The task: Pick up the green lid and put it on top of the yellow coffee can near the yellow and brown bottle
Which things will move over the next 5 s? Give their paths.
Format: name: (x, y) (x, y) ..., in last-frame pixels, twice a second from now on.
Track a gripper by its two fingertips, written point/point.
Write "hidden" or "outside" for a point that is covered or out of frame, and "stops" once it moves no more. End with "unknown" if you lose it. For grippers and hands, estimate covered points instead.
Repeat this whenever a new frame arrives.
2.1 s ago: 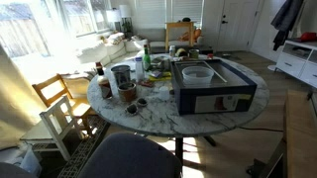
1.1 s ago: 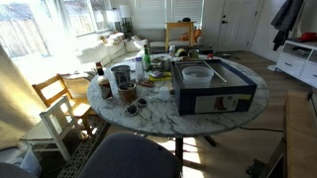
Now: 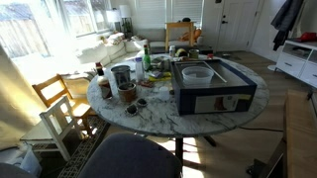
gripper: (218, 4)/outside (212, 28)/(202, 28) (212, 35)/(204, 42) (215, 35)/(207, 43) (213, 32)/(206, 42) (203, 40)/(199, 52) (200, 42)/(196, 53) (194, 49)/(193, 60) (189, 51)/(191, 62) (184, 55)/(186, 65) (183, 59)/(184, 64)

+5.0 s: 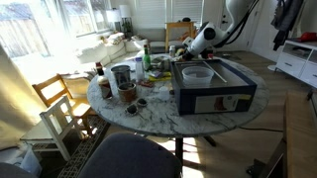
green lid: (182, 58) (181, 58) (184, 53) (193, 50) (196, 46) (195, 47) (194, 49) stops
gripper: (183, 59)/(184, 64) (183, 60)/(183, 60) (184, 52)/(184, 52) (196, 48)/(196, 49) (199, 43)/(199, 44) (196, 43)/(196, 44) (196, 46)/(196, 46) (195, 46)/(195, 47) (193, 47)/(193, 48) stops

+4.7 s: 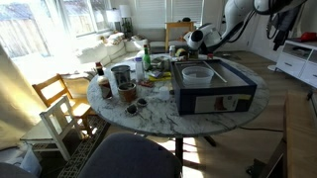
gripper: (192, 49)/(192, 50) (192, 45)/(192, 50) (192, 41)/(191, 51) (191, 41)/(191, 52) (191, 41)/(190, 51) (191, 41)/(190, 51) (195, 38)/(193, 48) (199, 33)/(194, 42) (199, 33)/(194, 42) (197, 34)/(190, 40) (200, 38)/(192, 42)

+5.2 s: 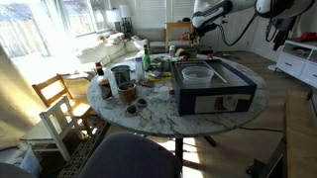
gripper: (199, 41)/(193, 43) (195, 45)/(194, 45) (193, 47)/(193, 47) (192, 49)/(192, 49) (193, 50)/(193, 50) (195, 52)/(195, 52) (194, 51)/(194, 51) (194, 49)/(194, 49) stops

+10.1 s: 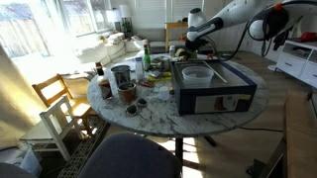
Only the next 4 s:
gripper: (193, 52)/(193, 52) (194, 53)/(194, 53) (193, 52)/(193, 52) (192, 49)/(192, 49) (191, 48)/(191, 48) (192, 48)/(192, 48) (194, 48)/(194, 48) (192, 46)/(192, 46) (192, 44)/(191, 45)

